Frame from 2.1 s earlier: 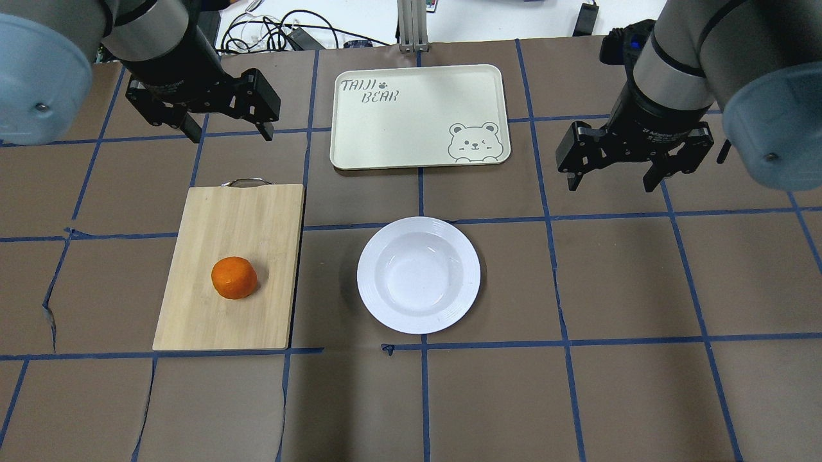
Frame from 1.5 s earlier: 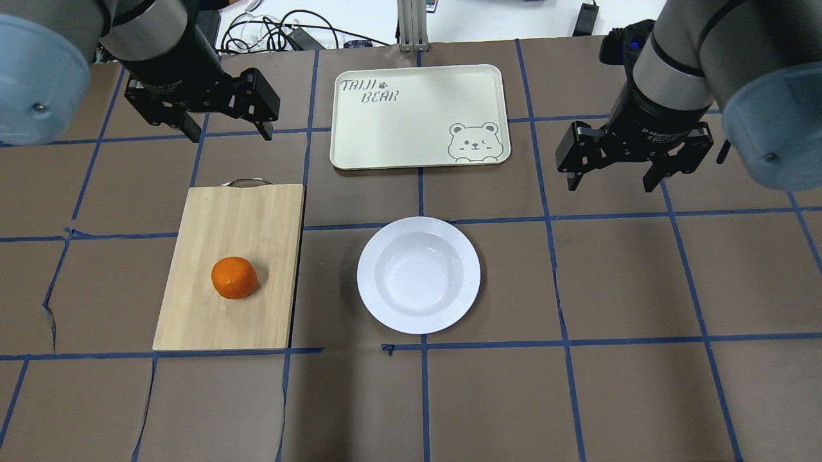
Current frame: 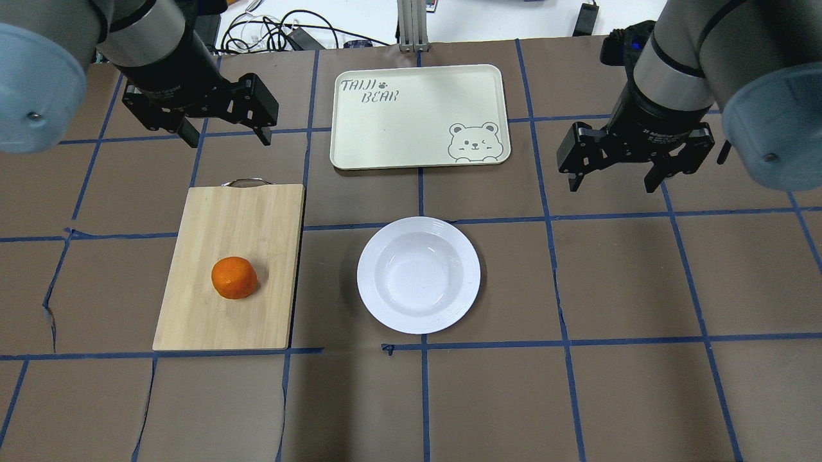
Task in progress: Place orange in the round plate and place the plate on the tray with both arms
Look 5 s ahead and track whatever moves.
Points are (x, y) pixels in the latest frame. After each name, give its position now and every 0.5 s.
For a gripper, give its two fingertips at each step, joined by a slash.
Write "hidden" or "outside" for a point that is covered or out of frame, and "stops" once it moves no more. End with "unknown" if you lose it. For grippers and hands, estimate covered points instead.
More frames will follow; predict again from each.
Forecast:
orange: (234, 277) (234, 277) (235, 278) (235, 278) (236, 278) (243, 269) (292, 251) (374, 260) (407, 269) (414, 267) (414, 267)
robot's left gripper: (199, 142)/(265, 139) (197, 151)/(263, 147) (200, 222)/(260, 220) (187, 266)/(241, 264) (211, 284)/(256, 281) (220, 277)/(258, 275) (266, 252)/(303, 243) (365, 271)/(401, 257) (391, 280)/(427, 266) (384, 252)/(430, 234) (338, 206)/(395, 189)

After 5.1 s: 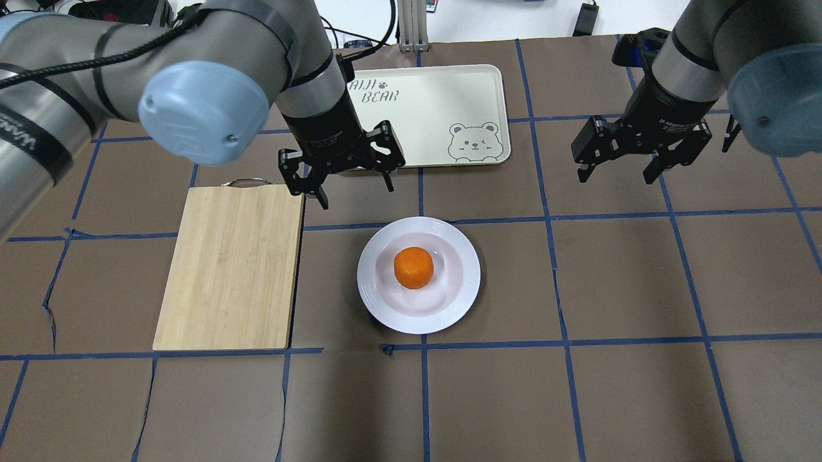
orange: (414, 267) (414, 267) (414, 267) (414, 267) (414, 267) (414, 267) (414, 267) (414, 267) (410, 269) (408, 269) (406, 248)
white round plate: (419, 275) (419, 275) (419, 275) (419, 275) (419, 275) (419, 275) (419, 275) (419, 275) (415, 276) (415, 275) (411, 254)
robot's left gripper: (329, 204)/(388, 187) (287, 175)/(350, 159) (236, 140)/(300, 131) (226, 148)/(290, 140) stops
robot's right gripper: (582, 178)/(642, 180) (539, 182)/(584, 192) (503, 203)/(539, 214) (482, 224)/(513, 232) (458, 239)/(488, 244) (455, 248)/(480, 252) (450, 257)/(472, 260) (446, 260)/(467, 263) (448, 263)/(460, 265) (452, 264)/(455, 264) (450, 256)/(452, 257)

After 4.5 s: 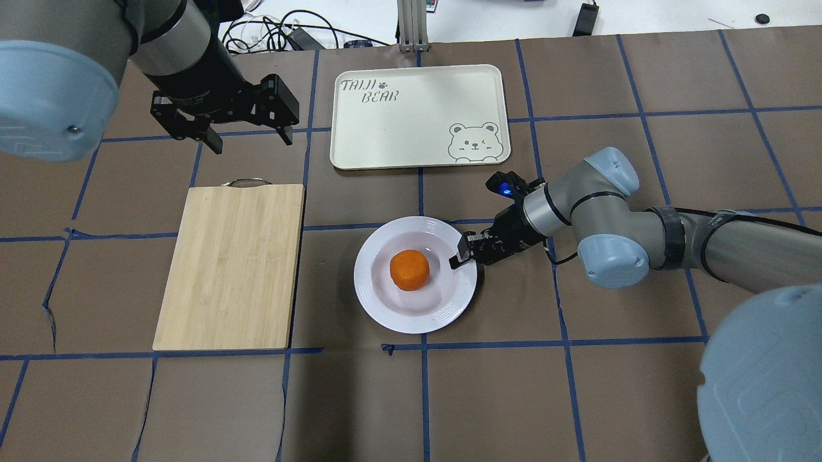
orange: (408, 269) (406, 248) (403, 226) (404, 173) (407, 123) (409, 103) (409, 108) stops
white round plate: (415, 275) (411, 254) (407, 232) (408, 179) (410, 130) (413, 109) (414, 114) stops
robot's right gripper: (452, 264)/(455, 264) (450, 256)/(452, 257) (446, 238)/(448, 239) (447, 179)/(449, 180) (447, 121)/(450, 123) (447, 115)/(449, 117) (448, 119)/(450, 121) (449, 118)/(459, 127) (453, 105)/(481, 126) (469, 87)/(502, 106) (516, 94)/(562, 109)

